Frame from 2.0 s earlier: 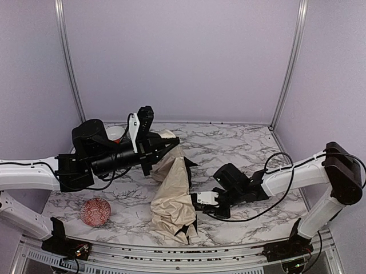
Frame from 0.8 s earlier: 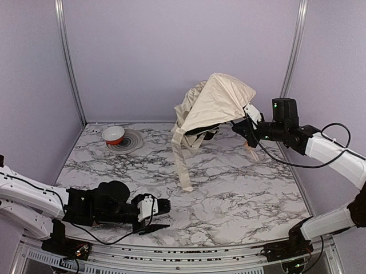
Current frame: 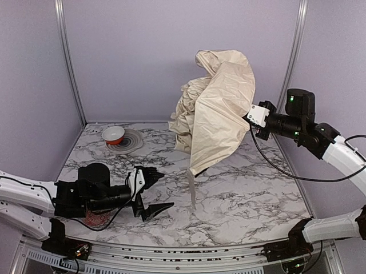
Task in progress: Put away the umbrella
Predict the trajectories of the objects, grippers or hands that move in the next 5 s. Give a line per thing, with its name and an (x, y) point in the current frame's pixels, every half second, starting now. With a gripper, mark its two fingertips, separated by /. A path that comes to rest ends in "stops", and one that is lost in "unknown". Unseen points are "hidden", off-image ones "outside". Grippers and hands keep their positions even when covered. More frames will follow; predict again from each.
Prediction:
beige umbrella with black lining: (215, 111) (206, 115) (203, 116) (193, 135) (192, 172) (195, 194) (198, 199) (197, 217) (188, 221) (188, 225) (188, 224)
robot's left gripper: (164, 176)/(173, 204) (192, 184)/(195, 207) (186, 198)/(186, 198) (164, 171)/(164, 171) (176, 165)/(176, 165) (181, 167)/(181, 167) (189, 148)/(189, 148) (182, 166)/(183, 174) (149, 137)/(162, 155) (187, 141)/(192, 170) (179, 168)/(185, 195)
robot's right gripper: (239, 115)/(239, 114) (231, 112)/(231, 111) (230, 111)/(230, 110) (222, 148)/(222, 147) (221, 192)/(221, 191) (221, 209)/(220, 208) (215, 206)/(215, 205) (224, 228)/(223, 227) (223, 234)/(223, 233) (221, 228)/(221, 227) (212, 215)/(211, 206)

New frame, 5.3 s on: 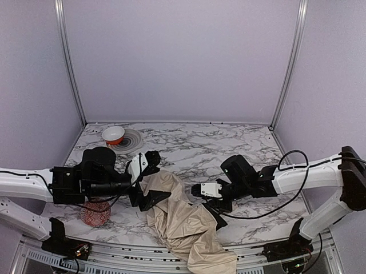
beige umbrella with black lining: (188, 223) (189, 223) (190, 223) (191, 224) (192, 224) (192, 223) (192, 223) (198, 210) (198, 206) (198, 205) (197, 198)
robot's left gripper: (160, 171)/(171, 195) (180, 207)/(187, 235) (183, 215)/(184, 218) (181, 206)/(182, 206) (175, 199)/(175, 200) (173, 197)/(173, 197) (173, 198)/(173, 198) (179, 205)/(179, 205) (169, 180)/(180, 200) (184, 170)/(193, 196) (187, 179)/(188, 180)
robot's right gripper: (203, 206)/(203, 199) (211, 162)/(222, 147) (201, 192)/(208, 184) (189, 211)/(199, 204) (189, 211)/(189, 211) (182, 205)/(187, 199) (186, 222)/(188, 220) (184, 162)/(184, 162) (190, 156)/(190, 156) (191, 155)/(191, 155) (199, 148)/(202, 149)

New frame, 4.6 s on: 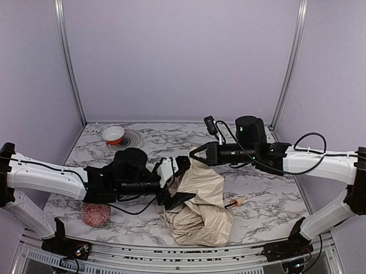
beige umbrella with black lining: (198, 204) (196, 197) (194, 192) (188, 193) (188, 191) (188, 191) (189, 188) stops
robot's left gripper: (185, 171)/(194, 195) (187, 179)/(187, 179) (185, 169)/(185, 169) (173, 173)/(173, 174) (176, 167)/(176, 167) (174, 164)/(175, 164) (174, 167)/(182, 175) (168, 175)/(177, 185) (165, 158)/(177, 179) (190, 165)/(191, 168) (190, 169)/(190, 169)
robot's right gripper: (191, 154)/(191, 154) (202, 146)/(206, 147) (202, 194)/(206, 194) (204, 194)/(208, 194) (196, 164)/(207, 160) (183, 173)/(183, 173) (175, 156)/(175, 156) (184, 151)/(184, 151) (184, 149)/(184, 149) (184, 149)/(184, 149) (204, 139)/(207, 141)

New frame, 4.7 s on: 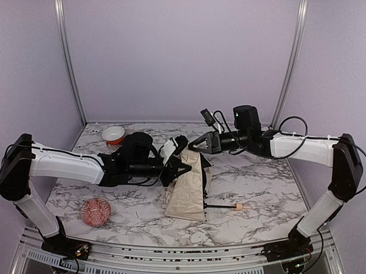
beige umbrella with black lining: (190, 187) (189, 188) (189, 190) (188, 197) (189, 198) (188, 199) (188, 199) (188, 197) (188, 196) (191, 195) (193, 195)
robot's left gripper: (190, 168)/(190, 168) (192, 170)/(192, 170) (190, 159)/(190, 159) (181, 178)/(181, 178) (179, 185)/(179, 185) (180, 183)/(180, 183) (167, 165)/(184, 176) (186, 180)/(193, 203) (187, 201)/(186, 225) (188, 206)/(188, 223) (190, 207)/(191, 224)
robot's right gripper: (190, 146)/(192, 147) (199, 165)/(203, 166) (184, 197)/(185, 197) (191, 196)/(191, 196) (199, 178)/(203, 178) (186, 195)/(187, 195) (189, 198)/(189, 198) (190, 197)/(190, 197) (190, 197)/(191, 197) (203, 180)/(206, 181) (191, 162)/(197, 161)

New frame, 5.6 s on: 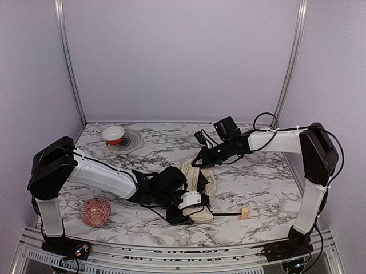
beige umbrella with black lining: (194, 195) (195, 196) (196, 196) (198, 197) (197, 199) (198, 200) (199, 202) (198, 202) (195, 200) stops
robot's left gripper: (191, 208)/(191, 225) (192, 208)/(192, 225) (193, 210)/(194, 226) (195, 212)/(195, 228) (196, 216)/(196, 226) (197, 220)/(197, 227) (198, 223)/(198, 230) (197, 221)/(198, 226) (193, 217)/(194, 219) stops
robot's right gripper: (193, 165)/(193, 165) (201, 174)/(201, 174) (199, 162)/(205, 162) (214, 183)/(221, 182) (210, 177)/(210, 177) (199, 174)/(199, 174) (196, 169)/(201, 170) (221, 145)/(227, 141) (212, 221)/(210, 199) (204, 225)/(202, 205) (203, 221)/(202, 214)

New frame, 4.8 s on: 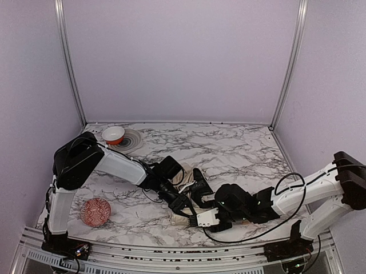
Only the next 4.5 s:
beige umbrella with black lining: (194, 199) (191, 199) (187, 196) (183, 193) (182, 192) (185, 194) (186, 195) (187, 198) stops
robot's left gripper: (193, 217)/(194, 218) (187, 208)/(192, 212) (165, 176)/(170, 189) (173, 201)/(173, 225) (168, 203)/(168, 219) (172, 210)/(173, 218) (175, 212)/(176, 219) (181, 216)/(182, 220) (181, 218)/(182, 222) (169, 197)/(173, 216)
robot's right gripper: (204, 225)/(202, 210) (202, 220)/(201, 214) (200, 222)/(199, 216) (187, 215)/(186, 210) (185, 216)/(184, 212) (195, 212)/(195, 203) (205, 202)/(205, 183) (199, 226)/(194, 207) (195, 218)/(193, 208) (195, 219)/(194, 213)

